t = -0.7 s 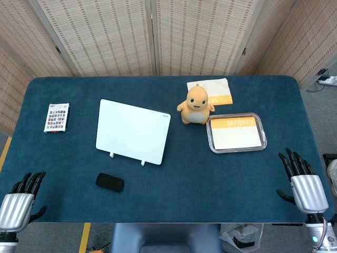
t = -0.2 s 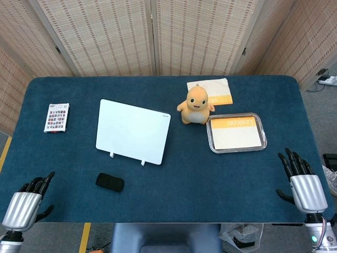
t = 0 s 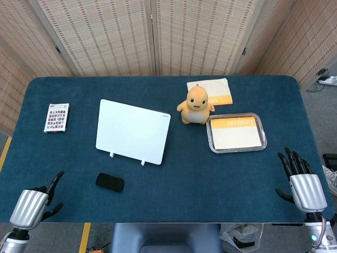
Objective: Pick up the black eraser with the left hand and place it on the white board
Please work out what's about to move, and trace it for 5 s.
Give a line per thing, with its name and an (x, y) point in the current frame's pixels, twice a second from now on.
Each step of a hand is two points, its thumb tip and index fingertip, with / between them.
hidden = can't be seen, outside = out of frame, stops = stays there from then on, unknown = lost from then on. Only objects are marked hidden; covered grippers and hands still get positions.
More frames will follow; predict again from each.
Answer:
black eraser: (110, 182) (110, 182) (110, 182) (110, 182) (110, 182) (110, 182) (106, 176) (110, 157) (120, 139) (129, 135) (132, 134)
left hand: (63, 203)/(64, 172) (87, 198)/(90, 172) (103, 194)/(108, 173) (108, 193)/(113, 173) (109, 191)/(115, 172) (109, 190)/(113, 173) (105, 183)/(108, 168) (110, 164)/(109, 149) (121, 147)/(118, 132) (129, 142)/(128, 128) (132, 141)/(132, 127)
right hand: (276, 189)/(279, 153) (277, 189)/(280, 152) (277, 188)/(280, 152) (277, 188)/(280, 151) (277, 188)/(280, 152) (277, 188)/(280, 152) (277, 189)/(279, 152) (278, 188)/(281, 152) (279, 188)/(284, 151) (281, 187)/(286, 150) (282, 186)/(287, 149)

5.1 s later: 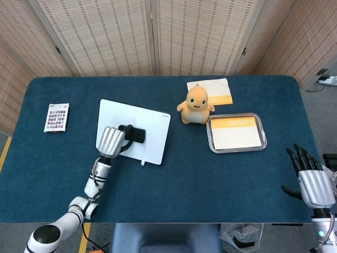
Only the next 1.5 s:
left hand: (132, 140)/(132, 126) (133, 141)/(134, 126) (117, 152)/(120, 133) (56, 197)/(57, 166)

